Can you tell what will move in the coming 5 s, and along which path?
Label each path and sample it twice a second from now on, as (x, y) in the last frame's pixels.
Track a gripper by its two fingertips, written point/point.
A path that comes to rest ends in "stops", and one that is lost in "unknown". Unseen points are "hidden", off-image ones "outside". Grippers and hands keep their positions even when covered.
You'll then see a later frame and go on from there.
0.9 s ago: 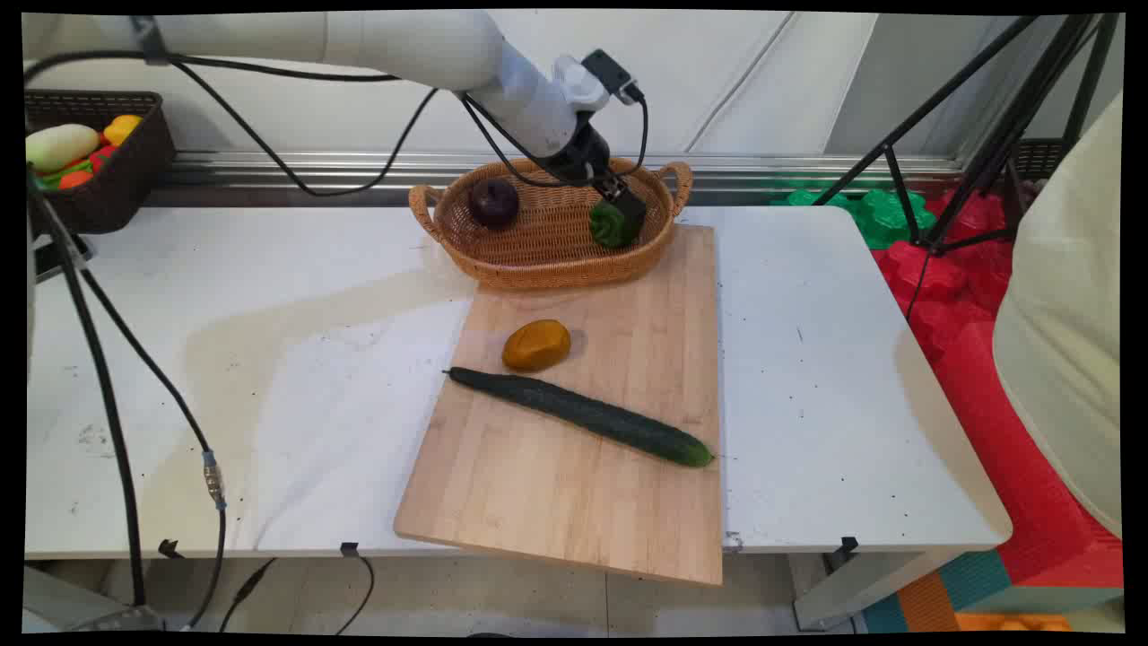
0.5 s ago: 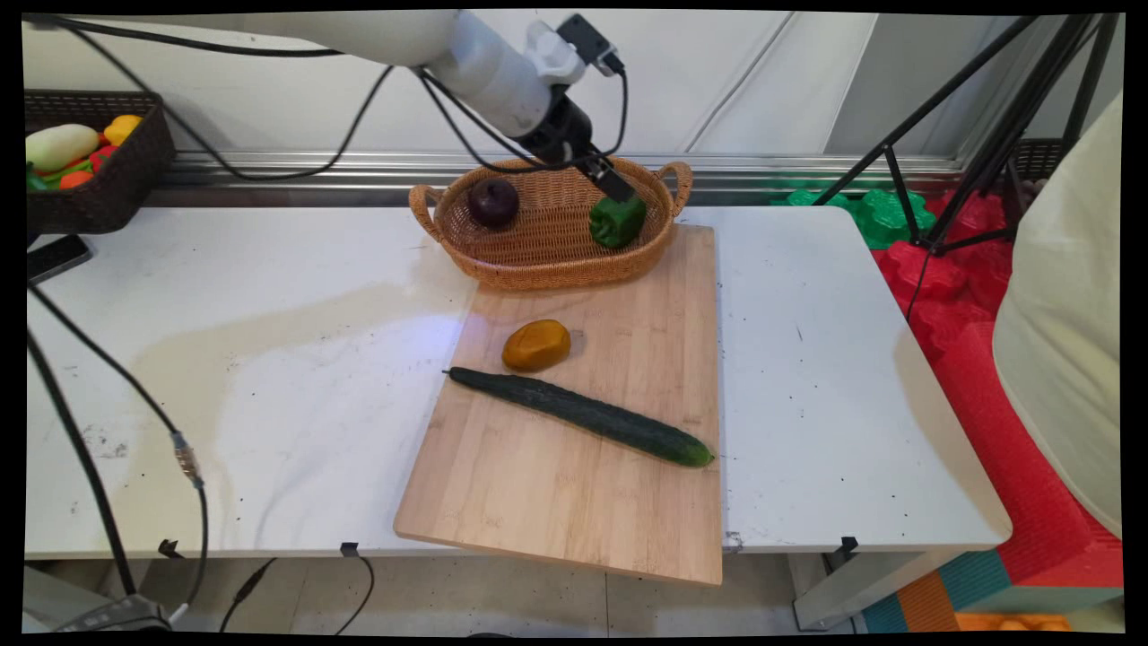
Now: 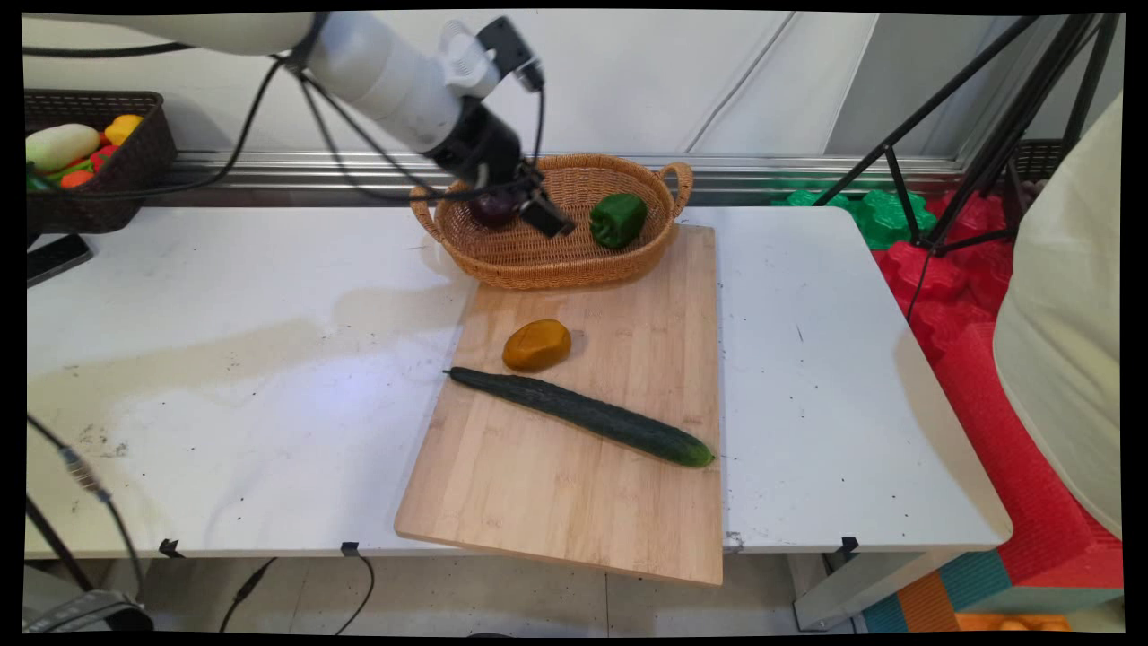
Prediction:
yellow-brown potato: (536, 345) (536, 345) (536, 345) (536, 345) (539, 338) (543, 332) (554, 301) (586, 203) (583, 150) (560, 160) (549, 188)
robot gripper: (551, 235)/(572, 228) (485, 302)/(513, 292) (484, 341)/(513, 332) (520, 363)/(540, 350) (530, 359)/(549, 345) (538, 353)/(556, 339) (553, 321)/(571, 307) (590, 220)/(607, 206) (593, 163)/(603, 150) (575, 170)/(582, 158) (563, 198)/(570, 186)

